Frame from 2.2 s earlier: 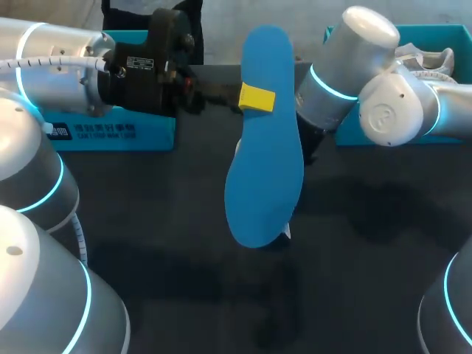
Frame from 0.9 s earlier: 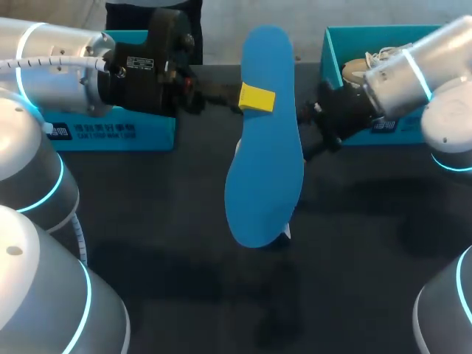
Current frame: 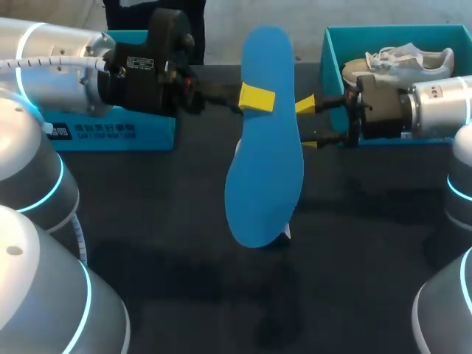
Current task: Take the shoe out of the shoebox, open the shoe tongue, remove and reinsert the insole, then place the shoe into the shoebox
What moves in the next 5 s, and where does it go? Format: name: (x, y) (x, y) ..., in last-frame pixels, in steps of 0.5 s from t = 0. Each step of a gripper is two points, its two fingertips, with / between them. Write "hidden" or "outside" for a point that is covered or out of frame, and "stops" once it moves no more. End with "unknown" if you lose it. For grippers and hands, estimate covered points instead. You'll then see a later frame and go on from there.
blue and black insole: (265, 145) (265, 145) (242, 130) (244, 109) (247, 97) (233, 103) (223, 107) (223, 105) (226, 109) (233, 118) (235, 124)
robot's left gripper: (274, 102)/(274, 102) (274, 103)/(274, 102) (252, 113)/(251, 114) (255, 100)/(255, 102) (259, 97)/(258, 100) (244, 109)/(243, 112) (231, 105)/(230, 108) (232, 103)/(231, 106) (232, 106)/(231, 108) (238, 126)/(237, 127) (243, 132)/(242, 134)

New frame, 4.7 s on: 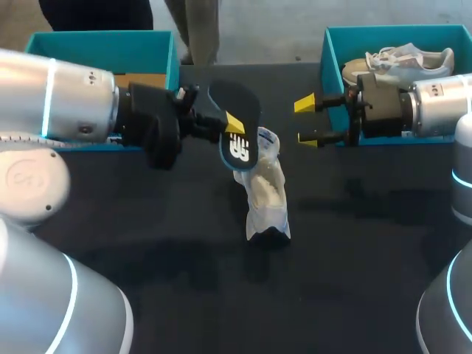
blue and black insole: (236, 122) (235, 125) (235, 131) (250, 131) (262, 129) (265, 130) (270, 130) (273, 134) (274, 138) (274, 143) (271, 145)
robot's left gripper: (242, 130)/(241, 132) (241, 132)/(240, 133) (241, 140)/(241, 141) (256, 141)/(256, 142) (272, 139)/(271, 140) (270, 139)/(270, 140) (272, 140)/(270, 143) (263, 133)/(249, 152) (255, 120)/(231, 148) (259, 115)/(224, 139) (269, 105)/(228, 127)
robot's right gripper: (294, 110)/(298, 137) (295, 110)/(298, 137) (291, 104)/(291, 131) (277, 99)/(276, 128) (270, 103)/(270, 116) (268, 106)/(268, 113) (269, 111)/(269, 113) (277, 116)/(277, 118) (276, 123)/(277, 124) (274, 126)/(274, 128) (270, 129)/(270, 130)

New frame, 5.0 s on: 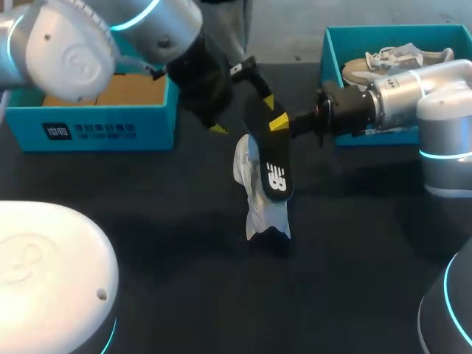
blue and black insole: (271, 145) (267, 152) (267, 151) (267, 151) (268, 151) (273, 150) (278, 150) (281, 150) (282, 149) (282, 148) (292, 144)
robot's left gripper: (269, 105)/(228, 127) (272, 95)/(228, 111) (273, 94)/(228, 104) (280, 94)/(234, 102) (284, 94)/(238, 103) (281, 89)/(238, 105) (268, 90)/(228, 114) (261, 87)/(230, 118) (257, 94)/(234, 129) (246, 100)/(234, 130) (247, 106)/(243, 135)
robot's right gripper: (270, 129)/(270, 130) (267, 135)/(267, 137) (264, 136)/(264, 137) (265, 134)/(266, 135) (268, 135)/(268, 136) (272, 132)/(272, 134) (277, 133)/(277, 134) (281, 132)/(281, 134) (282, 131)/(282, 132) (282, 130)/(283, 131) (291, 126)/(291, 127)

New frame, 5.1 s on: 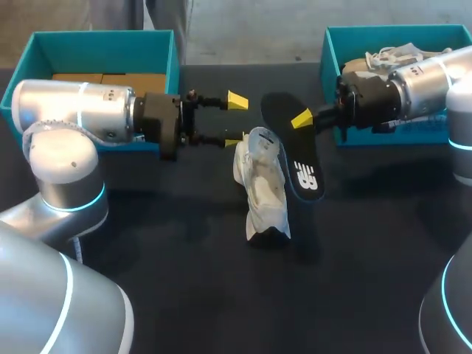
blue and black insole: (294, 144) (296, 142) (294, 140) (288, 141) (280, 141) (274, 142) (271, 147) (269, 150) stops
robot's left gripper: (247, 106)/(244, 135) (253, 109)/(254, 138) (257, 111)/(258, 140) (262, 112)/(264, 141) (263, 112)/(265, 141) (263, 110)/(265, 140) (265, 107)/(266, 137) (264, 106)/(266, 135) (264, 116)/(265, 128) (263, 120)/(264, 129) (264, 125)/(264, 127)
robot's right gripper: (293, 126)/(293, 128) (293, 125)/(293, 126) (292, 123)/(292, 124) (284, 124)/(284, 125) (273, 127)/(273, 128) (269, 127)/(269, 128) (274, 127)/(274, 129) (271, 134)/(271, 135) (272, 135)/(272, 136) (273, 133)/(273, 134) (270, 132)/(270, 133)

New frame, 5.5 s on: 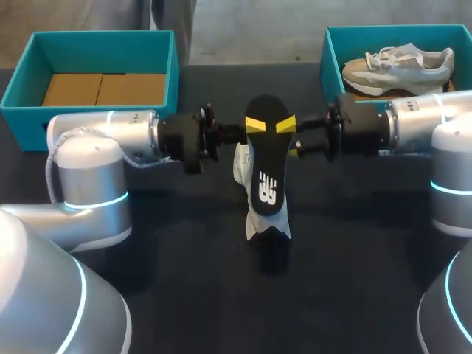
blue and black insole: (268, 153) (264, 156) (262, 160) (262, 161) (262, 161) (262, 167) (260, 175) (256, 171) (253, 167) (253, 165) (257, 167)
robot's left gripper: (265, 128)/(265, 130) (260, 132)/(260, 135) (257, 136)/(257, 138) (257, 136)/(257, 138) (257, 136)/(257, 138) (257, 136)/(257, 139) (256, 153)/(256, 155) (251, 155)/(251, 157) (252, 158)/(252, 161) (252, 162)/(253, 165) (257, 164)/(257, 167)
robot's right gripper: (276, 131)/(277, 144) (293, 125)/(298, 155) (304, 127)/(311, 156) (304, 126)/(311, 156) (304, 127)/(311, 156) (304, 127)/(311, 156) (311, 143)/(323, 171) (316, 170)/(331, 189) (310, 183)/(326, 199) (310, 185)/(326, 199) (308, 188)/(327, 191)

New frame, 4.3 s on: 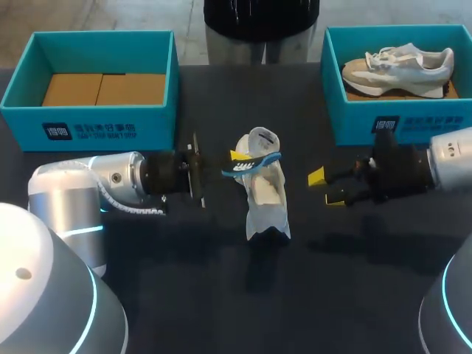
blue and black insole: (251, 164) (256, 167) (261, 167) (265, 167) (266, 167) (267, 167) (267, 167) (267, 167) (267, 167) (267, 167) (264, 175)
robot's left gripper: (252, 160)/(252, 163) (255, 162)/(255, 165) (261, 164)/(261, 167) (265, 164)/(266, 167) (266, 164)/(267, 166) (267, 164)/(267, 166) (267, 164)/(267, 166) (267, 164)/(267, 166) (267, 164)/(267, 166) (267, 165)/(267, 168) (263, 174)/(263, 176)
robot's right gripper: (310, 183)/(325, 199) (309, 186)/(328, 191) (307, 193)/(327, 193) (307, 196)/(327, 195) (307, 197)/(326, 196) (307, 197)/(326, 196) (307, 197)/(326, 196) (307, 197)/(326, 196) (308, 198)/(327, 196) (315, 198)/(334, 194) (319, 204)/(338, 198)

